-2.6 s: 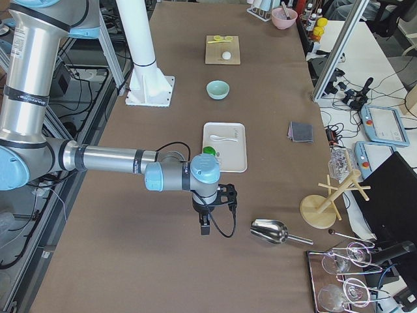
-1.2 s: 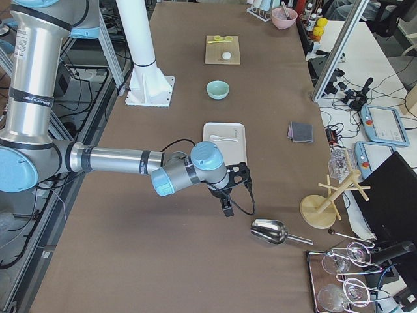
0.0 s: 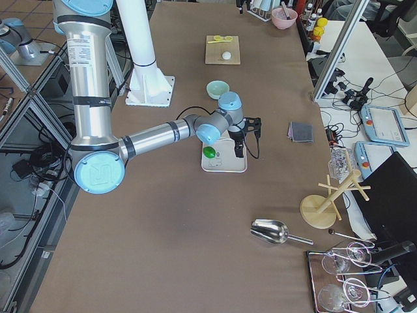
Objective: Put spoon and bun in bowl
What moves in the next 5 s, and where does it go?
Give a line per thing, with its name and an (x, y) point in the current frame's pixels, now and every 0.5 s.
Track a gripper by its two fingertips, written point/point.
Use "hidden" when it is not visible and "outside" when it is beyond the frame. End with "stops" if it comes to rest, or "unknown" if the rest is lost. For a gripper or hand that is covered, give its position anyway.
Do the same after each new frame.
white spoon: hidden hidden hidden (223, 138) (224, 134) (225, 130) (229, 114) (234, 89) (228, 91) (223, 92) (222, 92)
robot's left gripper: (246, 15)/(240, 18) (246, 16)/(239, 18) (246, 16)/(239, 19) (246, 16)/(239, 19) (246, 17)/(239, 20) (245, 17)/(239, 20) (245, 18)/(238, 20) (245, 18)/(238, 20) (245, 18)/(238, 20) (244, 18)/(238, 21) (239, 26)/(236, 29)
robot's right gripper: (242, 141)/(241, 157) (236, 137)/(235, 151) (229, 136)/(229, 147) (227, 137)/(227, 145) (228, 139)/(228, 141) (231, 128)/(230, 130) (235, 100)/(234, 102) (233, 89)/(231, 90) (229, 88)/(227, 90) (235, 83)/(229, 90) (249, 97)/(247, 108)

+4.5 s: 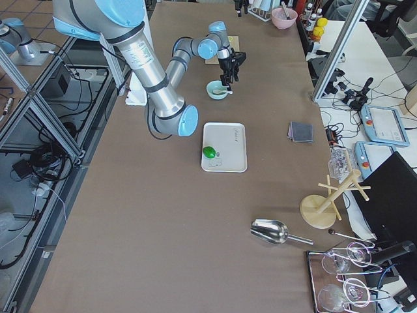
white round bun: hidden (226, 55) (226, 55) (226, 55) (226, 55) (226, 55) (226, 55) (227, 60) (227, 65) (223, 74) (219, 82)
robot's left gripper: (244, 18)/(238, 21) (239, 27)/(236, 30) (233, 40)/(229, 44) (229, 46)/(225, 51) (227, 52)/(222, 58) (226, 54)/(222, 60) (225, 57)/(221, 61) (225, 59)/(224, 60) (225, 69)/(224, 69) (217, 82)/(216, 83) (219, 81)/(215, 84)
robot's right gripper: (236, 83)/(230, 91) (250, 99)/(248, 111) (253, 132)/(255, 146) (248, 159)/(254, 176) (244, 172)/(251, 191) (243, 173)/(250, 192) stops

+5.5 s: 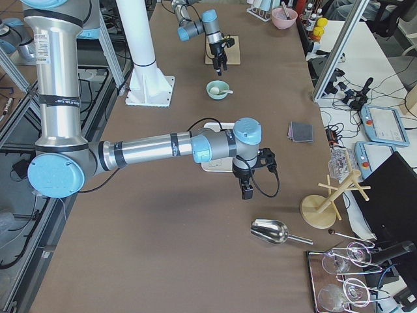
robot's left gripper: (225, 73)/(219, 78) (240, 45)/(235, 51) (251, 11)/(245, 17) outside/(238, 1) outside stops
robot's right gripper: (238, 178)/(244, 198) (225, 191)/(229, 212) (215, 202)/(216, 224) (212, 204)/(212, 227) stops

